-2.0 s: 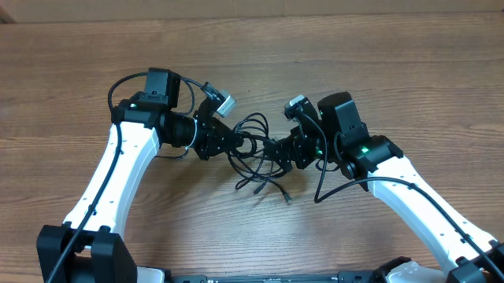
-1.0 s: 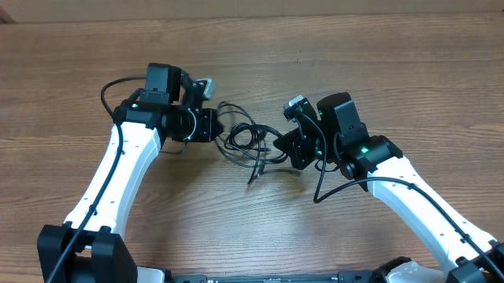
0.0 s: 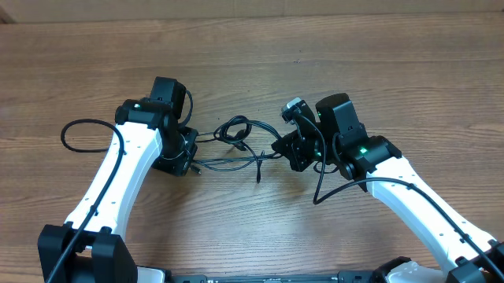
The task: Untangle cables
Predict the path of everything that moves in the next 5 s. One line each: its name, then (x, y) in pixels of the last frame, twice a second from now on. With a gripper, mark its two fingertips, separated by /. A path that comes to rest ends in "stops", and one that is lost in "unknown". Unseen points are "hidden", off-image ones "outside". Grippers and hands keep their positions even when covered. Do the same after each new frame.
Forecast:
tangled black cables: (234, 145) (230, 150) (228, 153) (228, 153) (233, 156) stops
robot's left gripper: (187, 162)/(187, 161) (175, 178)/(175, 177) (146, 187)/(145, 174) (150, 200)/(146, 163) (149, 189)/(160, 152) (171, 145)/(202, 121) (188, 136)/(222, 132) (221, 129)/(246, 146) (226, 122)/(245, 144) (232, 125)/(246, 143) (244, 141)/(247, 144)

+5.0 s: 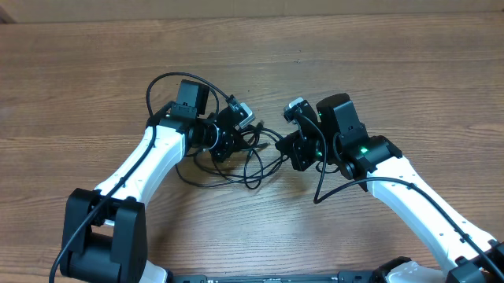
tangled black cables: (235, 156) (239, 147) (231, 125) (215, 107) (214, 112) (222, 116) (226, 115) (226, 80) (228, 68) (231, 77) (234, 86)
robot's left gripper: (243, 141)/(246, 144) (252, 140)/(252, 141) (226, 109)/(227, 109) (204, 103)/(204, 103) (206, 107)/(206, 106) (217, 103)/(217, 102) (215, 101)/(215, 101) (210, 78)/(210, 78) (215, 96)/(215, 96) (215, 92)/(215, 92) (214, 97)/(214, 97)
robot's right gripper: (279, 145)/(279, 145) (274, 149)/(286, 140) (266, 154)/(293, 137) (258, 158)/(280, 140) (255, 161)/(275, 142) (243, 167)/(261, 144) (246, 164)/(266, 145) (254, 157)/(279, 142) (270, 137)/(301, 130) (288, 114)/(322, 110) (281, 104)/(305, 92)

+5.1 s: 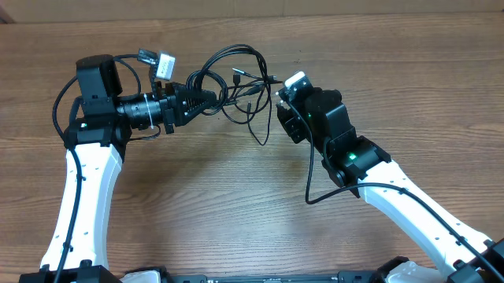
tangled black cables: (235, 88) (234, 89) (235, 93) (236, 98) (234, 100) (228, 102) (222, 101) (216, 100) (233, 103) (248, 106) (251, 115)
robot's left gripper: (214, 97)/(214, 97) (216, 99)/(216, 99) (216, 103)/(216, 103) (216, 106)/(216, 106) (217, 106)/(217, 106) (201, 99)/(201, 99) (182, 98)/(182, 98) (182, 98)/(182, 98) (213, 102)/(213, 102) (232, 110)/(232, 111) (235, 116)/(235, 116)
robot's right gripper: (281, 106)/(301, 93) (274, 105)/(289, 90) (269, 106)/(282, 89) (273, 104)/(284, 88) (271, 105)/(271, 105) (270, 120)/(270, 120) (271, 125)/(271, 125) (260, 143)/(260, 143) (257, 139)/(257, 139) (263, 122)/(263, 122) (272, 110)/(272, 110)

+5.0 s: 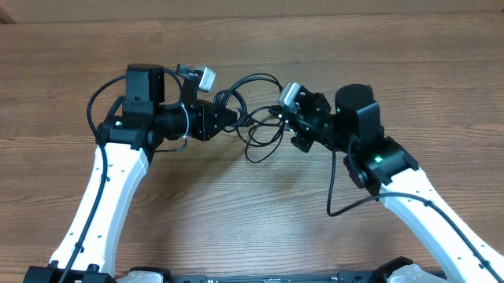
tangled black cables: (251, 115) (252, 116) (252, 111) (250, 114) (249, 123) (250, 131) (258, 141) (266, 151) (267, 153) (268, 149) (268, 141)
robot's left gripper: (235, 116)/(235, 116) (238, 117)/(238, 117) (238, 117)/(239, 117) (233, 116)/(233, 116) (227, 125)/(227, 125) (229, 128)/(229, 128) (249, 141)/(249, 141) (256, 144)/(256, 144) (258, 144)/(258, 144) (248, 126)/(260, 164) (217, 120)/(246, 142)
robot's right gripper: (272, 110)/(272, 110) (276, 109)/(276, 109) (271, 122)/(298, 91) (261, 131)/(284, 98) (256, 137)/(276, 100) (254, 141)/(267, 97) (252, 146)/(260, 102) (255, 141)/(257, 124) (255, 137)/(256, 135) (264, 121)/(265, 120) (267, 102)/(268, 100)

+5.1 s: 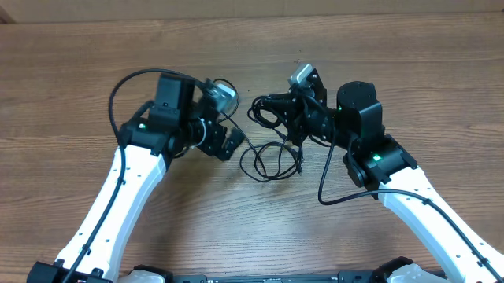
tangled black cables: (268, 140) (280, 125) (288, 105) (292, 88) (292, 82) (290, 83) (287, 86) (280, 92) (276, 95) (265, 107) (254, 119)
robot's left gripper: (209, 118)/(241, 136) (213, 107)/(243, 120) (242, 93)/(261, 107) (252, 73)/(264, 87) (263, 71)/(271, 78) (275, 65)/(283, 74) (282, 60)/(291, 67) (281, 55)/(288, 58) (283, 55)/(285, 56) (285, 59)/(285, 59) (259, 78)/(260, 79)
robot's right gripper: (269, 100)/(270, 99) (291, 77)/(292, 76) (297, 53)/(298, 53) (313, 29)/(314, 28) (326, 16)/(326, 16) (320, 18)/(320, 18) (316, 21)/(316, 21) (299, 32)/(300, 32) (298, 33)/(298, 33) (294, 37)/(296, 36) (276, 57)/(293, 52)

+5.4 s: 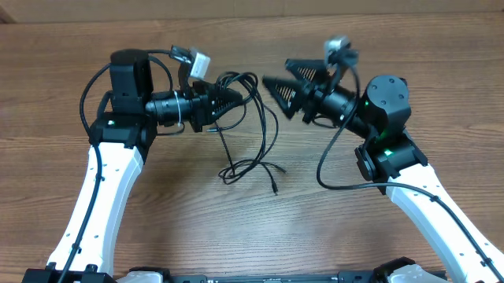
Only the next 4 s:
tangled black cables: (246, 128) (237, 155) (236, 170) (238, 170) stops
robot's left gripper: (240, 99)/(240, 99) (234, 144)/(234, 145) (245, 162)/(245, 163) (247, 157)/(247, 158) (248, 155)/(248, 156) (247, 149)/(247, 150) (235, 135)/(236, 136) (243, 157)/(244, 158) (249, 148)/(249, 150)
robot's right gripper: (265, 83)/(284, 67) (269, 137)/(279, 116) (268, 156)/(273, 132) (264, 159)/(266, 145) (265, 144)/(265, 143) (268, 141)/(268, 141) (276, 133)/(276, 132) (264, 154)/(280, 116) (260, 164)/(264, 132)

